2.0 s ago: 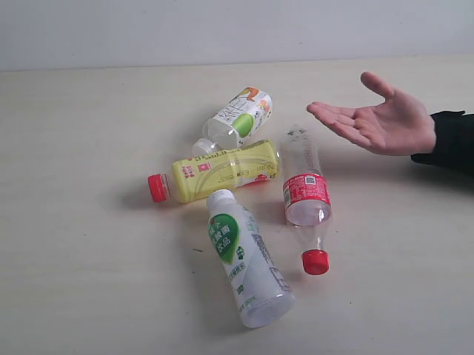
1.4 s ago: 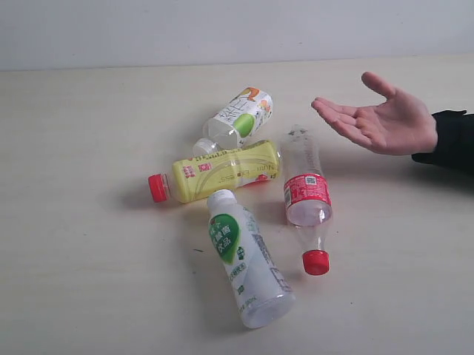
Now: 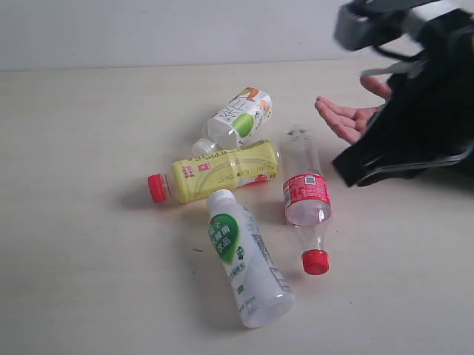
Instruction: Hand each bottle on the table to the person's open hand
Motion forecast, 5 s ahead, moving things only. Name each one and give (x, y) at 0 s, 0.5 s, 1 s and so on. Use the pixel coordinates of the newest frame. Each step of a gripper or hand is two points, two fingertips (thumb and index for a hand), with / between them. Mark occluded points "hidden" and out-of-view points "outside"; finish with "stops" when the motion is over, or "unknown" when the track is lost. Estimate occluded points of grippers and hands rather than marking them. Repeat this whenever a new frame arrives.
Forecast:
white bottle with green label: (249, 260) (249, 260) (249, 260) (249, 260) (245, 262) (243, 263) (241, 261) (244, 264) (246, 260) (257, 220) (294, 166)
person's hand: (363, 78)/(318, 98) (362, 81)/(319, 98) (362, 83)/(321, 98) (363, 83)/(321, 99) (366, 87)/(326, 103) (367, 88)/(328, 105) (370, 89)/(330, 104) (372, 89)/(331, 103) (369, 86)/(329, 103) (364, 82)/(330, 105) (365, 82)/(336, 108)
robot's right gripper: (352, 176)/(352, 176) (214, 250)/(247, 224) (191, 247)/(248, 209) (187, 240)/(252, 198) (196, 272)/(256, 229) (196, 275)/(255, 232) (200, 273)/(252, 234) (209, 270)/(247, 242) (215, 274)/(254, 246) (205, 242)/(246, 213) (293, 138)/(338, 120)

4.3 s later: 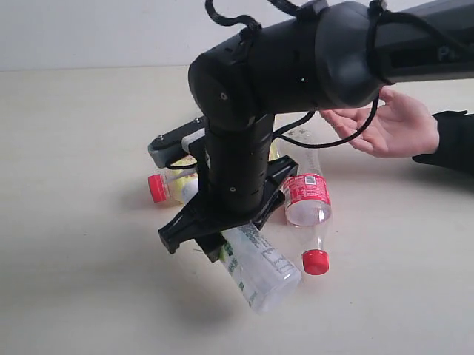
white bottle with green label: (244, 248) (276, 176) (320, 151) (365, 126) (384, 118) (383, 120) (386, 110) (397, 98) hidden hidden hidden
person's hand: (364, 83)/(326, 102) (362, 81)/(337, 110) (369, 84)/(334, 104) (376, 87)/(330, 98) (377, 90)/(329, 97) (376, 90)/(328, 100) (382, 73)/(336, 85) (393, 49)/(350, 63) outside outside (471, 4)/(457, 14)
robot's right gripper: (208, 256)/(249, 228) (240, 187)/(282, 161) (354, 116)/(402, 106) (356, 111)/(400, 103) (352, 122)/(394, 115) (347, 123)/(403, 113) (348, 99)/(408, 88) outside (428, 74)/(429, 74) (453, 178)/(453, 178) outside

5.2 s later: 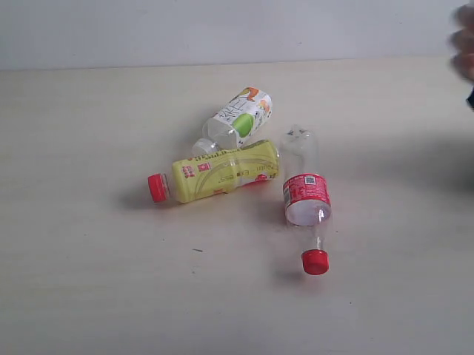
person's hand: (471, 4)/(457, 14) (364, 67)/(324, 100) (360, 75)/(304, 111) (355, 79)/(302, 115) (350, 77)/(297, 112) (345, 76)/(293, 109) (343, 78)/(292, 110) (343, 79)/(292, 111) (344, 78)/(294, 110) stops
robot's left gripper: outside outside outside outside outside outside outside (122, 113)/(139, 127) (220, 112)/(244, 129) (266, 144)/(309, 158) (281, 161)/(331, 178)

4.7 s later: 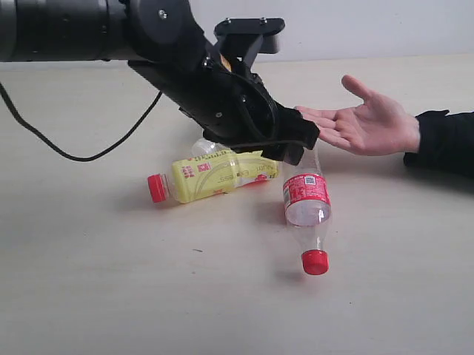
clear cola bottle with red label: (307, 195) (307, 195) (307, 195) (307, 195) (303, 195) (298, 197) (297, 159) (347, 126) (375, 129) (374, 138) (371, 143)
person's hand: (344, 78)/(295, 109) (345, 78)/(296, 109) (345, 78)/(297, 109) (345, 78)/(297, 109) (346, 78)/(298, 109) (347, 76)/(302, 106) (349, 75)/(305, 105) (352, 91)/(299, 119) (352, 101)/(301, 119) (354, 106)/(305, 125) (354, 107)/(304, 128)
robot's left gripper: (268, 154)/(312, 171) (288, 168)/(349, 184) (292, 198)/(353, 210) (290, 197)/(349, 209) (285, 217)/(341, 229) (285, 232)/(330, 244) (283, 193)/(333, 203) (348, 147)/(403, 140) (384, 161)/(435, 147) (376, 170)/(425, 158) (367, 175)/(428, 162)

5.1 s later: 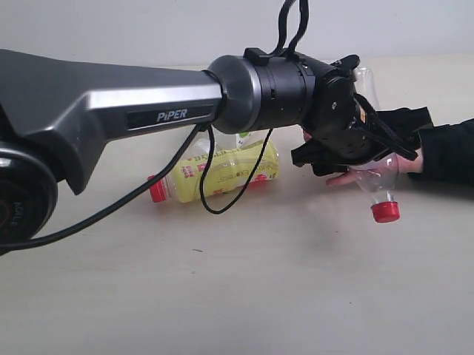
person's hand: (354, 107)/(304, 129) (367, 107)/(305, 135) (374, 107)/(305, 138) outside outside outside outside outside outside outside outside
robot's left gripper: (365, 175)/(431, 161) (367, 156)/(440, 144) (323, 118)/(376, 114) (201, 27)/(202, 27) (104, 96)/(105, 96) (77, 206)/(77, 206) (72, 201)/(72, 201) (74, 208)/(75, 208) (74, 207)/(75, 208) (3, 193)/(3, 193) outside

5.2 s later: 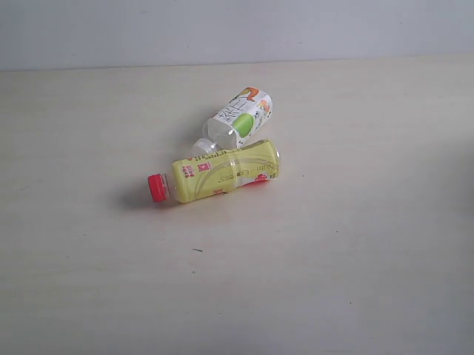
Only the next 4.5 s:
person's hand: outside outside outside outside (347, 66)/(287, 89) (344, 77)/(284, 103) (344, 80)/(289, 100) (344, 83)/(293, 98) stops
robot's right gripper: outside outside outside outside outside outside (426, 126)/(426, 126) (452, 102)/(452, 102) (432, 45)/(432, 45) (381, 149)/(381, 148)

